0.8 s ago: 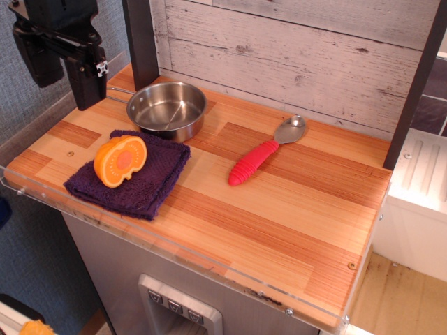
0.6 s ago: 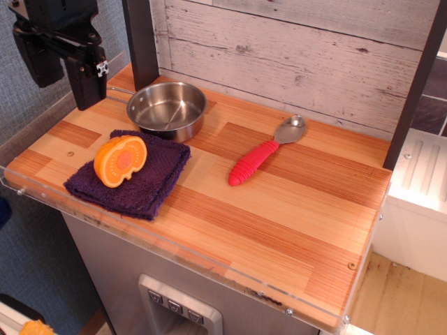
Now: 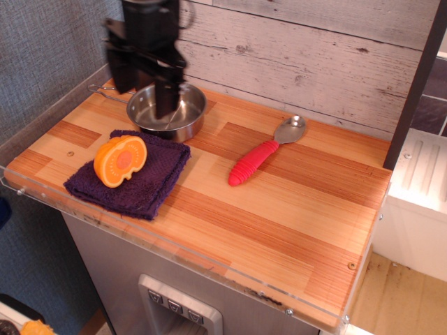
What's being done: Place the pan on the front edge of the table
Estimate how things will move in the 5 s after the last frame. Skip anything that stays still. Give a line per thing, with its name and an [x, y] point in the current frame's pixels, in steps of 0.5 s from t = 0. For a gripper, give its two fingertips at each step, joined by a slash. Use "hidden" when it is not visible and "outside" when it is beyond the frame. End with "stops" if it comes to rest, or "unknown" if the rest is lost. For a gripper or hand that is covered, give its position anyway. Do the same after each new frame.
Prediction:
small steel pan: [166, 110] [166, 110] [166, 110] [168, 112] [170, 117] [166, 96] [218, 112] [241, 157] [260, 194] [279, 215] [299, 218]
black robot gripper: [127, 90]/[166, 114] [171, 92]/[212, 107] [175, 113]/[214, 125] [179, 128]/[209, 142] [191, 133]/[202, 144] [188, 109]/[200, 119] [244, 135]/[253, 144] [251, 185]/[255, 197] [260, 221]/[258, 237] [272, 243]/[267, 261] [286, 231]/[279, 265]

